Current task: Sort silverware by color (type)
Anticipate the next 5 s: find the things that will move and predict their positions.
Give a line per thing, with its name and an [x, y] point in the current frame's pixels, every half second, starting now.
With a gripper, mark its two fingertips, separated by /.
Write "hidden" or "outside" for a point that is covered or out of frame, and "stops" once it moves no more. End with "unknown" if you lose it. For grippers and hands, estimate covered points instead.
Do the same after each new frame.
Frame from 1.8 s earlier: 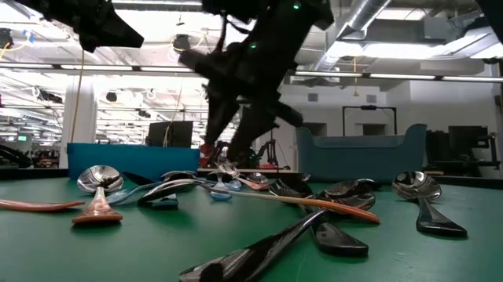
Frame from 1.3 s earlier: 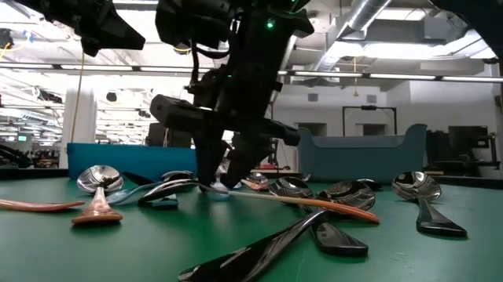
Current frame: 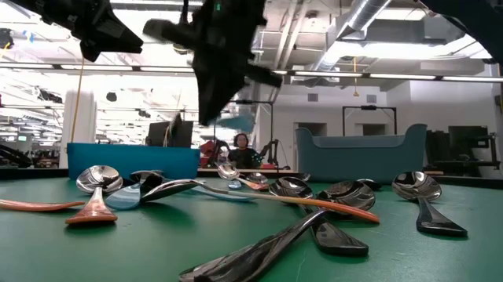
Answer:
robot's left gripper: [142, 53]/[143, 48] [142, 52]/[143, 46] [142, 52]/[143, 46] [142, 51]/[143, 45] [142, 52]/[143, 45] [142, 52]/[143, 45] [142, 52]/[143, 45] [142, 53]/[144, 46] [142, 53]/[144, 46] [142, 51]/[144, 43] [150, 18]/[149, 7]
robot's right gripper: [204, 119]/[204, 119] [264, 42]/[264, 42] outside outside outside outside outside outside outside outside outside

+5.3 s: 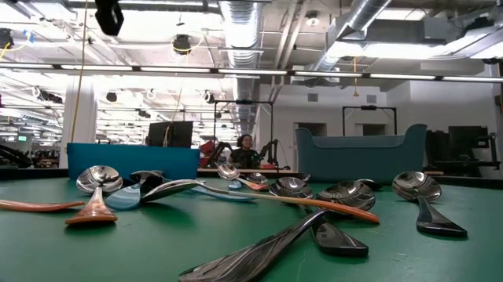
robot's left gripper: outside outside outside outside outside [159, 19]/[161, 10] [166, 29]/[168, 21] [166, 29]/[168, 20] [166, 30]/[168, 22] [166, 30]/[168, 22] [168, 23]/[169, 13]
robot's right gripper: outside outside outside outside outside outside outside outside outside [324, 36]/[322, 48] [331, 43]/[329, 57]

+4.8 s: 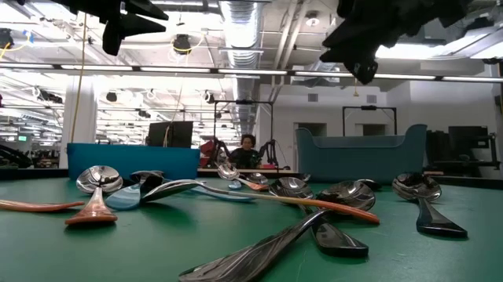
robot's left gripper: [166, 29]/[169, 21] outside [169, 11]/outside [176, 31]/[173, 19] [174, 27]/[170, 14] outside outside outside outside outside outside
robot's right gripper: [322, 44]/[320, 58] [338, 51]/[336, 64] [336, 50]/[334, 63] [330, 55]/[329, 67] [325, 49]/[325, 61] [307, 35]/[308, 48] [315, 44]/[317, 58] [314, 50]/[318, 62] [314, 50]/[318, 62] [319, 57]/[323, 69] [322, 62]/[327, 73]

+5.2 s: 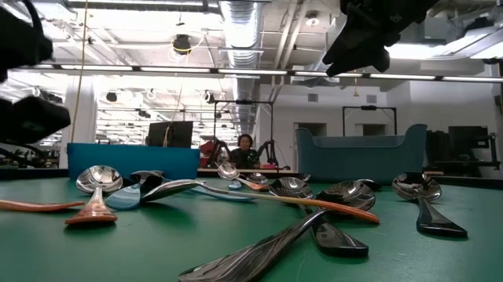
orange-handled spoon: [16, 204] [22, 204] [37, 159] [79, 70] [108, 5] [126, 3] [126, 4] [165, 14] [173, 17] [195, 49] [179, 69]
robot's left gripper: outside outside outside [91, 61]/[91, 61] outside outside outside outside outside [158, 9]/[160, 4] outside
robot's right gripper: [322, 62]/[327, 73] [322, 62]/[327, 73] [321, 59]/[326, 71] [298, 25]/[303, 41] outside/[256, 15] outside outside outside outside [200, 23]/[200, 24] [189, 46]/[189, 47]

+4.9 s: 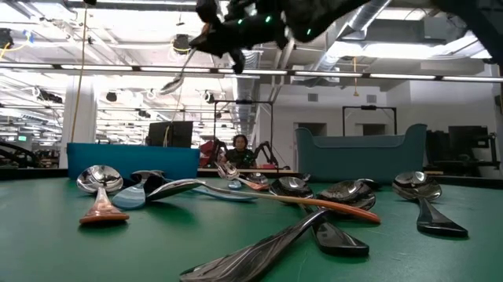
orange-handled spoon: [186, 63] [148, 94] [151, 108] [154, 123] [156, 132] hidden hidden hidden hidden hidden hidden
robot's left gripper: outside outside outside outside outside outside outside outside [147, 2]/outside outside outside
robot's right gripper: [193, 41]/[193, 42] [162, 70]/[162, 71] [165, 100]/[165, 101] [162, 111]/[164, 113] [155, 105]/[165, 113] [168, 53]/[178, 60] outside outside outside [330, 39]/[330, 54] [349, 48]/[347, 65]

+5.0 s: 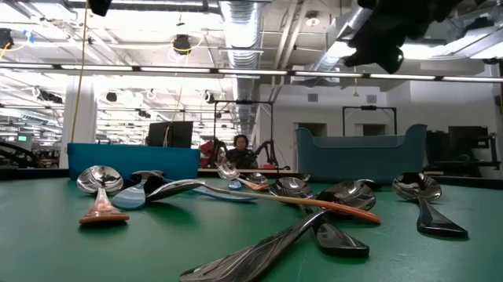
black-handled spoon: [354, 186] [354, 186] [354, 186] [358, 186] [353, 164] [339, 126] [346, 110] [360, 129] hidden hidden hidden
robot's left gripper: outside outside [160, 0]/outside [159, 3]/outside [159, 4]/outside [159, 3]/outside [159, 3]/outside [159, 4]/outside [158, 4]/outside [160, 1]/outside outside
robot's right gripper: [349, 48]/[347, 65] [364, 116]/[349, 120] [370, 174]/[350, 171] [373, 213]/[358, 211] [356, 188]/[356, 188] [333, 130]/[333, 130] [332, 97]/[332, 97] [358, 135]/[358, 135] [360, 148]/[363, 147] [349, 98]/[353, 100] [380, 34]/[381, 42]

